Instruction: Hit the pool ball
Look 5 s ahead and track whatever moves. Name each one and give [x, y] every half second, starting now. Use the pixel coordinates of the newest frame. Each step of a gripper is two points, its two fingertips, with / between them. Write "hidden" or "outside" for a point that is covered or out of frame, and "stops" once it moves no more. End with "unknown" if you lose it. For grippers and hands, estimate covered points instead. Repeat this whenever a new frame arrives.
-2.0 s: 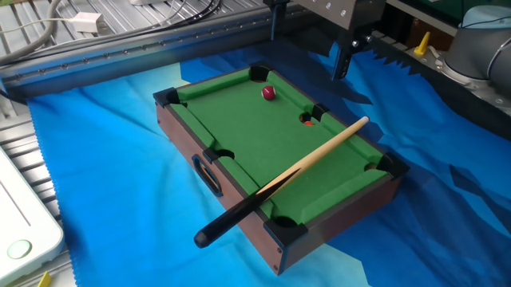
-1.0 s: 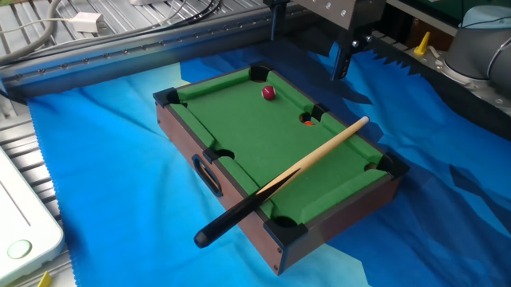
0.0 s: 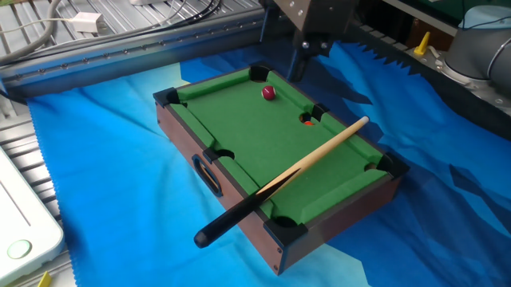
two-finger robot gripper: [264, 42]/[294, 81] [265, 46]/[289, 77] [278, 54]/[287, 72] [292, 60]/[289, 69] [296, 65]/[303, 69] [279, 57]/[294, 66] [284, 70]/[303, 78] [275, 84]/[310, 99] [274, 92]/[308, 108] [275, 88]/[307, 105] [278, 85]/[310, 101]

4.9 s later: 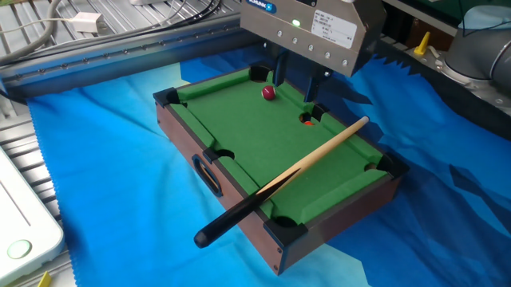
two-finger robot gripper: [277, 85]/[309, 102] [282, 81]/[314, 97] [276, 87]/[310, 103] [272, 93]/[308, 107] [272, 96]/[308, 109] [271, 96]/[307, 112] [261, 106]/[295, 124] [252, 130]/[286, 149] [238, 147]/[272, 168] [223, 158]/[257, 180] [217, 167]/[249, 190]

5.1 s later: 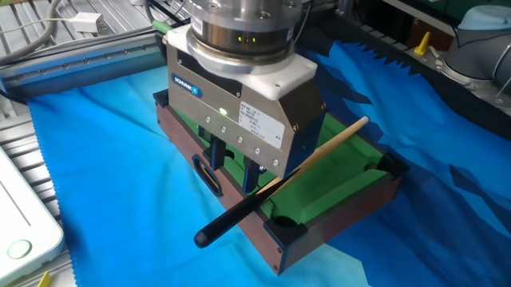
two-finger robot gripper: [216, 169]/[248, 192] [216, 164]/[248, 187] [227, 166]/[260, 189] [226, 174]/[274, 203] [224, 177]/[274, 209] [221, 171]/[268, 203] [218, 173]/[264, 206] [213, 183]/[258, 216] [215, 191]/[256, 225] [219, 195]/[257, 231] [222, 201]/[256, 236]

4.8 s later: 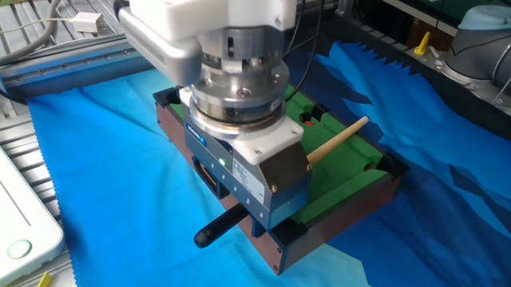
wooden pool cue with black handle: [283, 179] [283, 179] [283, 179] [282, 182] [276, 183] [273, 185] [272, 192] [278, 204] [284, 214] [290, 219] [295, 223]
two-finger robot gripper: [221, 199]/[257, 236] [224, 206]/[254, 237] [227, 213]/[251, 238] [227, 219]/[242, 234] [224, 221]/[236, 231] [225, 225]/[239, 235] [228, 234]/[244, 242] [239, 256]/[257, 266] [251, 273]/[272, 283] [262, 279]/[285, 285] [273, 285]/[299, 285]

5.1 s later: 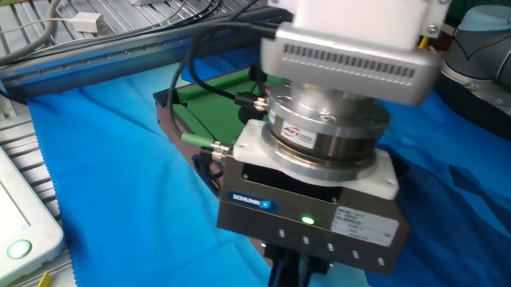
wooden pool cue with black handle: [296, 224] [298, 227] [300, 227] [301, 222] [300, 220] [306, 220] [309, 219] [310, 215] [309, 209] [310, 206] [313, 209]
two-finger robot gripper: [275, 285]/[302, 285] [280, 285]/[308, 285] [285, 285]/[314, 285] [290, 284]/[318, 285] [290, 283]/[319, 285] [300, 285]/[328, 285] [305, 285]/[333, 285] [308, 278]/[335, 280] [311, 271]/[337, 272] [315, 267]/[340, 267] [319, 272]/[345, 273]

